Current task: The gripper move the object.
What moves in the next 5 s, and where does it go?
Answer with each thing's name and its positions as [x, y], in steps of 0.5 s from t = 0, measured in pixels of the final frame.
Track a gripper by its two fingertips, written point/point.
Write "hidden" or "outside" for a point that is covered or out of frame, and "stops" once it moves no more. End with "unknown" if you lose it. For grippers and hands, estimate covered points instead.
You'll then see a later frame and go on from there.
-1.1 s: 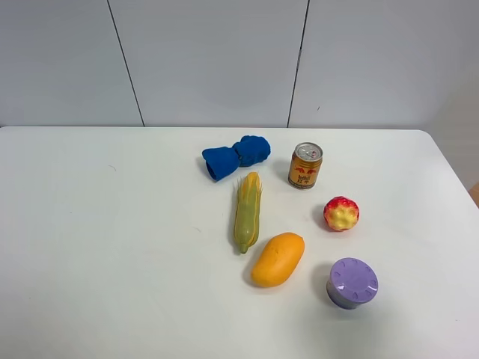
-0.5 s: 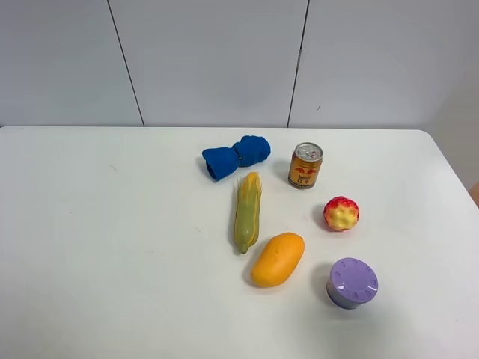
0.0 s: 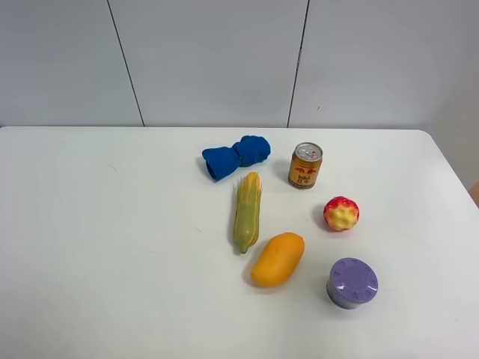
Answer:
multicolored ball: [341, 214] [341, 214] [341, 214] [341, 214] [341, 214] [346, 212] [291, 142] [188, 160] [166, 183] [164, 206] [162, 221]
black robot gripper: outside [382, 165]/[444, 171] [349, 188]/[400, 190] [330, 207]/[377, 201] [323, 221]/[367, 212] [331, 222]/[364, 215] [278, 155]/[310, 144] [175, 176]/[205, 156] [156, 199]/[183, 178] [157, 223]/[181, 201] [154, 241]/[183, 214]

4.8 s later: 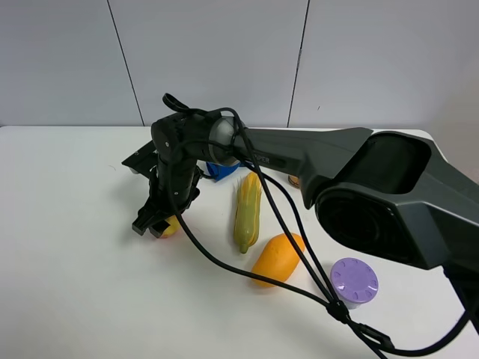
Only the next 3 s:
multicolored ball: [163, 221] [159, 221] [139, 214] [132, 198] [131, 190] [128, 196] [123, 199]
black robot gripper: [157, 237]/[180, 215] [149, 239]/[185, 206] [141, 92]/[175, 73] outside outside outside outside

